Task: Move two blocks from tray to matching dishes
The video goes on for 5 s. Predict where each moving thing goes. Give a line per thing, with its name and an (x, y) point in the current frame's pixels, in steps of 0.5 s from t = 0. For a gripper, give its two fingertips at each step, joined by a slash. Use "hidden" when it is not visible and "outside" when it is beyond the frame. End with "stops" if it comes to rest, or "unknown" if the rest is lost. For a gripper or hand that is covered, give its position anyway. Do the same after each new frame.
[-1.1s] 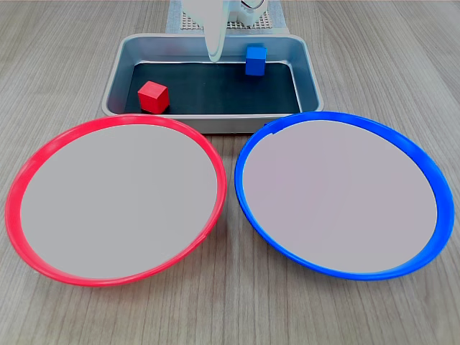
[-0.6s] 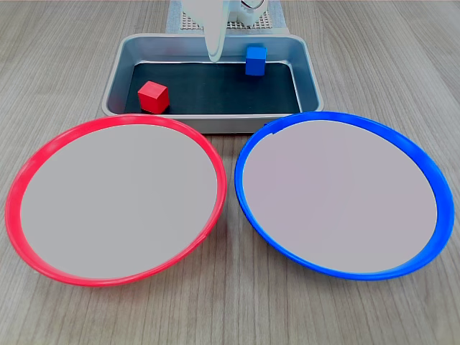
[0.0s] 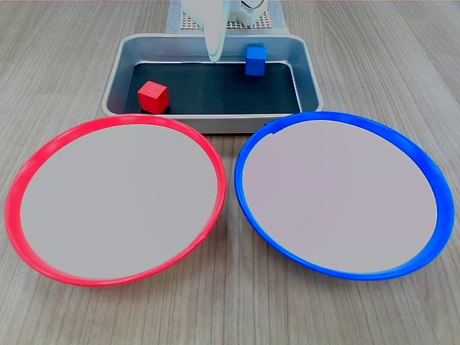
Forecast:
red cube: (153, 98) (153, 98) (153, 98) (153, 98) (157, 86) (141, 147) (131, 216) stops
blue cube: (255, 61) (255, 61) (255, 61) (255, 61) (255, 61) (255, 61) (255, 61) (255, 61) (283, 63) (333, 123) (341, 207)
white robot gripper: (213, 56)/(214, 60) (217, 58)/(218, 63) (189, 81)/(198, 76) (161, 103)/(177, 88) (159, 98)/(172, 84) (159, 110)/(169, 93) (206, 95)/(192, 81) (268, 55)/(231, 49) (299, 69)/(265, 62) (381, 102)/(317, 91) (350, 98)/(287, 89)

